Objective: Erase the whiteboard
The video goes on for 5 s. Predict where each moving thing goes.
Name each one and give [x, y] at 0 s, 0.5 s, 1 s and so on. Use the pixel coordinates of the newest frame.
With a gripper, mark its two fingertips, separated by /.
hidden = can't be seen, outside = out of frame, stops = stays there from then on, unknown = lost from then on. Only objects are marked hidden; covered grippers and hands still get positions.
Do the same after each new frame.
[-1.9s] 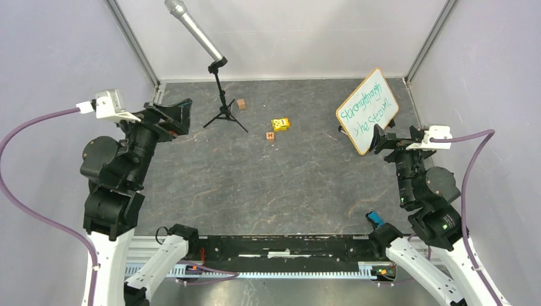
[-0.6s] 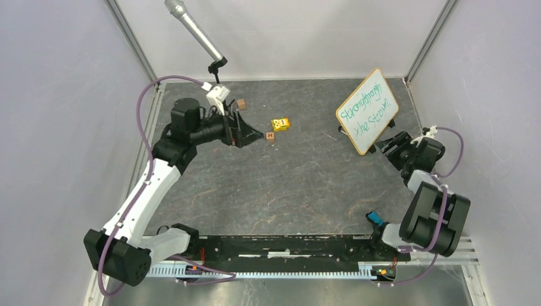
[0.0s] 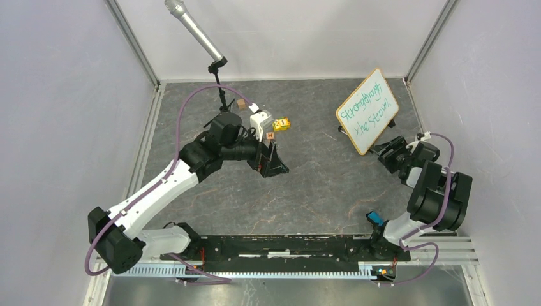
wood-framed whiteboard: [368, 112] [368, 112] [367, 112] [364, 111] [358, 112] [358, 112] [358, 112] [358, 112] [358, 112] [353, 120] [348, 128]
robot's right gripper: [373, 147]/[380, 157] [374, 145]/[378, 152] [372, 145]/[375, 149] [366, 146]/[369, 149] [340, 167]/[340, 167] [349, 152]/[356, 159] [355, 146]/[360, 153] [356, 144]/[361, 150] [355, 144]/[358, 147] [354, 148]/[356, 149] [340, 159]/[341, 160]

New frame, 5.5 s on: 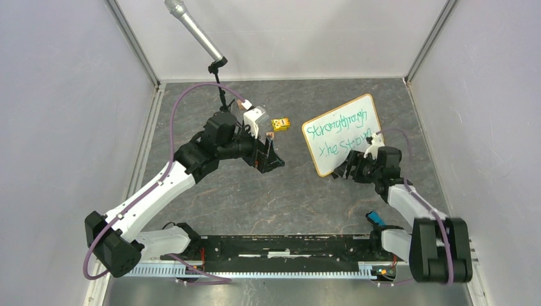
blue eraser: [375, 220] [375, 220] [375, 220] [371, 220] [370, 220] [370, 219] [367, 218] [365, 216] [362, 213] [354, 207] [352, 205]
robot's right gripper: [335, 169]/[350, 172] [374, 187]/[396, 201] [364, 206]/[386, 221] [355, 191]/[376, 204] [368, 211]/[392, 225] [354, 205]/[376, 220] [347, 189]/[370, 198] [357, 202]/[379, 216] [352, 210]/[372, 227] [338, 179]/[360, 190] [349, 192]/[372, 202]

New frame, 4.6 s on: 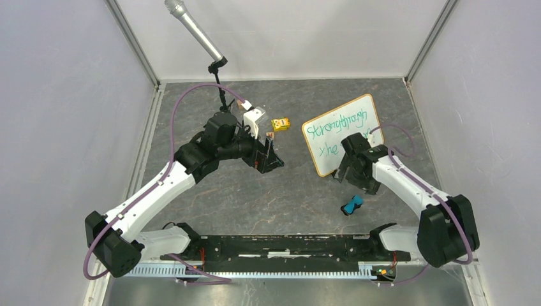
blue eraser: [352, 205] [352, 205] [352, 205] [355, 206] hidden hidden [314, 130] [313, 131] [315, 129] [317, 129] [332, 123]
robot's left gripper: [267, 150]/[282, 162] [267, 150]/[282, 162] [267, 150]/[282, 163] [267, 150]/[282, 163] [269, 148]/[284, 158] [263, 150]/[280, 159] [276, 153]/[294, 160] [289, 140]/[305, 144] [297, 137]/[309, 140] [309, 139]/[312, 140] [311, 137]/[311, 137]
robot's right gripper: [343, 181]/[366, 191] [348, 193]/[370, 203] [346, 204]/[362, 211] [352, 204]/[359, 207] [349, 185]/[355, 185] [326, 147]/[331, 146] [314, 134]/[319, 132] [309, 137]/[324, 129] [315, 131]/[320, 129] [318, 132]/[322, 131] [332, 125]/[336, 124]

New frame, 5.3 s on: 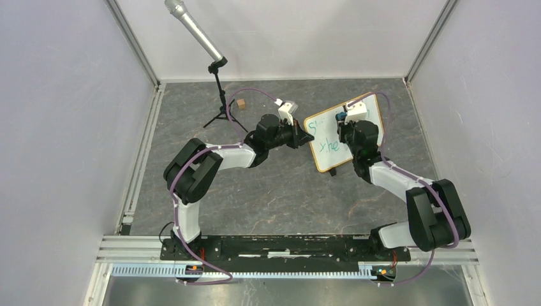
blue eraser: [341, 119] [339, 117] [341, 114] [331, 117] [341, 118] [355, 117] [342, 120] [356, 115] [360, 113] [359, 107] [355, 98]
robot's right gripper: [340, 123]/[344, 122] [319, 126]/[323, 124] [344, 115]/[348, 114] [338, 117]/[341, 116] [343, 114]/[346, 114] [351, 119]/[354, 119] [341, 121]/[344, 120] [362, 120]/[365, 120] [352, 112]/[354, 112] [363, 113]/[366, 114] [349, 96]/[351, 97]

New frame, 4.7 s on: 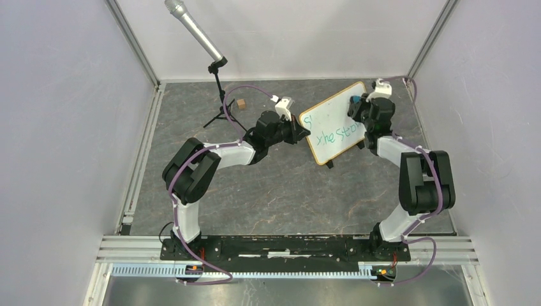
blue eraser: [354, 104] [356, 93] [366, 103] [354, 102] [349, 109] [330, 112] [331, 119] [327, 119] [325, 118] [325, 118] [321, 116]
robot's left gripper: [308, 132]/[308, 132] [308, 131]/[308, 131] [308, 132]/[308, 132] [308, 132]/[308, 132] [307, 132]/[307, 132] [300, 136]/[306, 138] [281, 119]/[294, 122] [292, 119]/[299, 121] [296, 115]/[302, 117] stops
robot's right gripper: [353, 105]/[356, 105] [357, 94]/[359, 95] [365, 103]/[367, 104] [354, 103]/[357, 103] [341, 109]/[344, 109] [336, 118]/[339, 117] [331, 119]/[334, 119] [327, 119]/[330, 119] [322, 120]/[330, 118] [324, 118]/[327, 116] [322, 117]/[325, 116]

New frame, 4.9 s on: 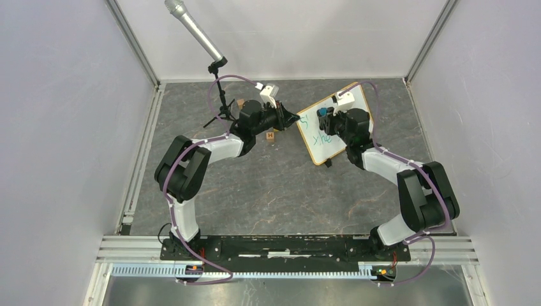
blue eraser: [323, 117] [306, 113] [312, 113] hidden hidden [300, 118] hidden hidden hidden [309, 133] [310, 134]
robot's right gripper: [322, 117]/[325, 116] [306, 114]/[309, 112] [313, 113]/[316, 111] [301, 116]/[305, 114] [306, 119]/[310, 117] [304, 124]/[307, 122] [299, 120]/[302, 118] [316, 125]/[319, 124] [297, 119]/[300, 118] [319, 146]/[322, 146] [308, 134]/[311, 134]

